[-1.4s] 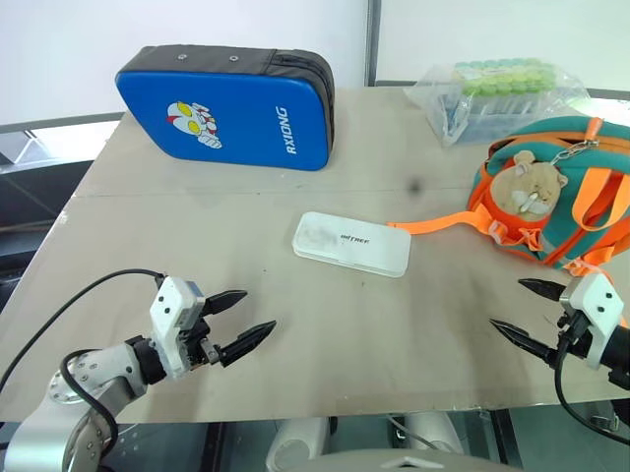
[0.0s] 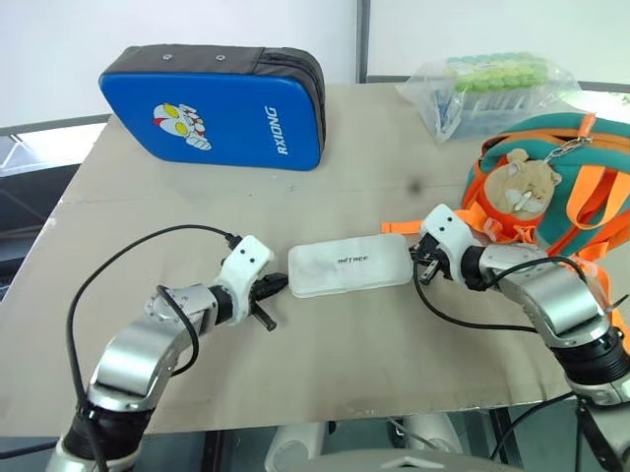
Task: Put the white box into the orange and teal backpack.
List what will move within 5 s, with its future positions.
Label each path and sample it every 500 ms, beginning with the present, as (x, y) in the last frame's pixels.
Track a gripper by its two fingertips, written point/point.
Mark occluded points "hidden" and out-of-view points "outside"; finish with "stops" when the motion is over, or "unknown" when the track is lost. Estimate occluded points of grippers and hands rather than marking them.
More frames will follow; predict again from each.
white plastic box: (350, 265) (349, 270) (343, 268) (339, 262) (340, 234) (337, 204) (269, 141) (284, 148) (287, 154) (305, 186) hidden
orange and teal backpack: (561, 192) (561, 192) (561, 192) (561, 191) (561, 189) (555, 184) (472, 183) (442, 192) (437, 195) (439, 195) (440, 210)
beige plush keychain: (527, 187) (527, 187) (527, 187) (526, 185) (524, 178) (514, 165) (399, 173) (392, 204) (408, 220) (419, 222) (390, 234)
left gripper: (288, 277)/(290, 281) (301, 277)/(301, 283) (313, 267)/(310, 275) (322, 256)/(317, 264) (323, 229)/(319, 237) (319, 199)/(315, 206) (253, 140)/(252, 150) (267, 152)/(263, 161) (265, 160)/(260, 168) (282, 195)/(275, 193) (375, 206)/(368, 199)
right gripper: (409, 247)/(408, 252) (407, 247)/(405, 252) (401, 242)/(399, 247) (430, 223)/(421, 236) (493, 203)/(487, 217) (539, 191)/(537, 198) (421, 201)/(416, 204) (410, 211)/(405, 216) (417, 210)/(412, 215) (423, 212)/(418, 217) (418, 235)/(413, 241)

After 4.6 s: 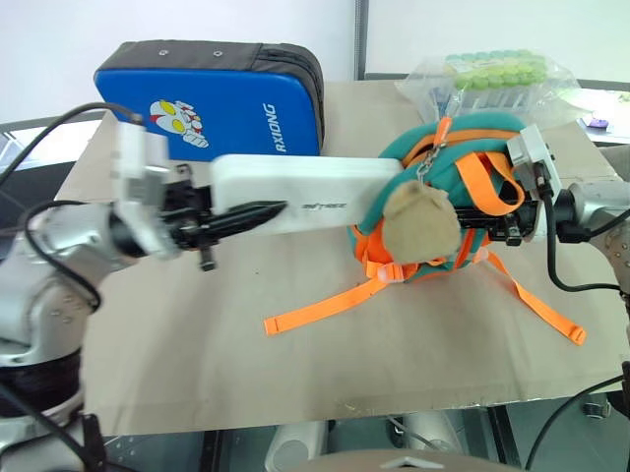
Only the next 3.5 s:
orange and teal backpack: (440, 196) (440, 214) (426, 209) (428, 202) (415, 190) (416, 177) (421, 194) (423, 209)
beige plush keychain: (420, 222) (383, 237) (381, 234) (380, 216) (306, 166) (292, 228) (294, 215) (318, 268)
left gripper: (287, 204)/(280, 199) (397, 207)/(390, 199) (338, 182)/(325, 154) (402, 236)/(393, 230) (318, 177)/(312, 177) (304, 239)/(299, 236) (303, 230)/(291, 223) (293, 287)/(264, 264)
right gripper: (424, 212)/(419, 217) (417, 241)/(411, 247) (414, 231)/(409, 236) (406, 219)/(401, 224) (442, 171)/(437, 176) (458, 152)/(453, 157) (463, 214)/(455, 226) (537, 258)/(514, 298)

